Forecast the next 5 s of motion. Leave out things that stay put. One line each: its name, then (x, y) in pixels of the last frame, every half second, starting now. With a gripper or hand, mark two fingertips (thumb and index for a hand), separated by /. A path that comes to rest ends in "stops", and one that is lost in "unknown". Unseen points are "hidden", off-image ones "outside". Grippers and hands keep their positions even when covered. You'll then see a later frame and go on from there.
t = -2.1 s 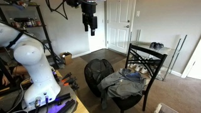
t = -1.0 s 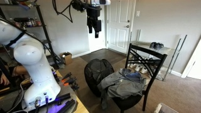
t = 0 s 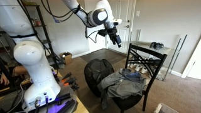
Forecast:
gripper: (120, 47)/(115, 45) (120, 49)/(116, 47) (120, 50)/(115, 48) (121, 56)/(116, 53) (124, 60)/(120, 57) (127, 64)/(123, 61) (128, 65)/(123, 62) (127, 66)/(122, 63) (122, 71)/(119, 67) (121, 74)/(118, 69) (120, 75)/(119, 70)

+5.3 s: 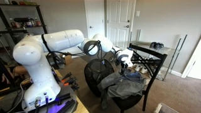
gripper: (121, 75)/(122, 70) (122, 75)/(124, 71) (121, 75)/(124, 72) (120, 75)/(124, 72) (120, 75)/(123, 72) (120, 76)/(125, 74) (120, 78)/(126, 77) (121, 78)/(125, 77) (124, 78)/(124, 78) (124, 78)/(124, 77) (126, 74)/(126, 74)

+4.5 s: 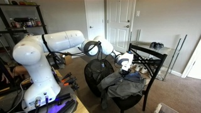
blue jeans: (119, 80) (119, 79) (119, 79) (119, 78) (119, 77) (118, 76) (118, 74) (118, 72) (118, 69) (116, 66) (115, 63)
human hand: (2, 81)/(8, 83) (2, 81)/(8, 83) (3, 81)/(8, 83) (3, 81)/(8, 82) (3, 80)/(9, 82) (4, 80)/(9, 82) (3, 80)/(8, 82) (3, 80)/(8, 82) (3, 80)/(8, 82) (4, 80)/(9, 81) (8, 79)/(13, 80)
gripper: (124, 78)/(124, 78) (126, 74)/(126, 74) (127, 70)/(128, 70) (129, 64)/(129, 64) (127, 63)/(127, 63) (127, 63)/(127, 63) (126, 58)/(127, 58) (124, 49)/(125, 48) (121, 42)/(121, 41) (120, 33)/(120, 33) (118, 29)/(118, 28)

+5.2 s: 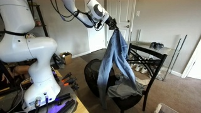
blue jeans: (115, 62) (115, 62) (114, 62) (109, 65) (104, 67) (100, 69) (100, 69) (100, 69) (100, 71) (100, 76) (100, 79)
gripper: (118, 30)/(118, 29) (118, 30)/(118, 29) (115, 29)/(115, 29) (100, 26)/(100, 26) (96, 28)/(96, 27) (97, 32)/(97, 31) (98, 33)/(98, 32) (98, 33)/(98, 32) (98, 33)/(98, 32) (98, 34)/(98, 32) (99, 35)/(98, 32)

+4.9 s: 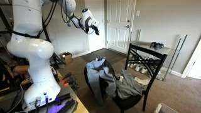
gripper: (99, 35)/(98, 32) (98, 37)/(97, 33) (93, 43)/(93, 40) (94, 44)/(94, 40) (95, 47)/(96, 43) (98, 57)/(99, 54) (96, 63)/(100, 60) (101, 66)/(106, 63) (103, 67)/(108, 64) (103, 67)/(108, 65) (105, 71)/(111, 69)

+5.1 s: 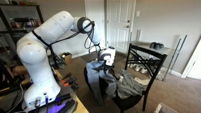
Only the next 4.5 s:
gripper: (106, 73)/(111, 71) (106, 78)/(112, 76) (106, 79)/(112, 77) (106, 79)/(112, 77) (107, 81)/(113, 79) (108, 81)/(112, 80) (110, 80)/(111, 80) (109, 80)/(110, 80) (108, 76)/(109, 75) (105, 67)/(106, 66)

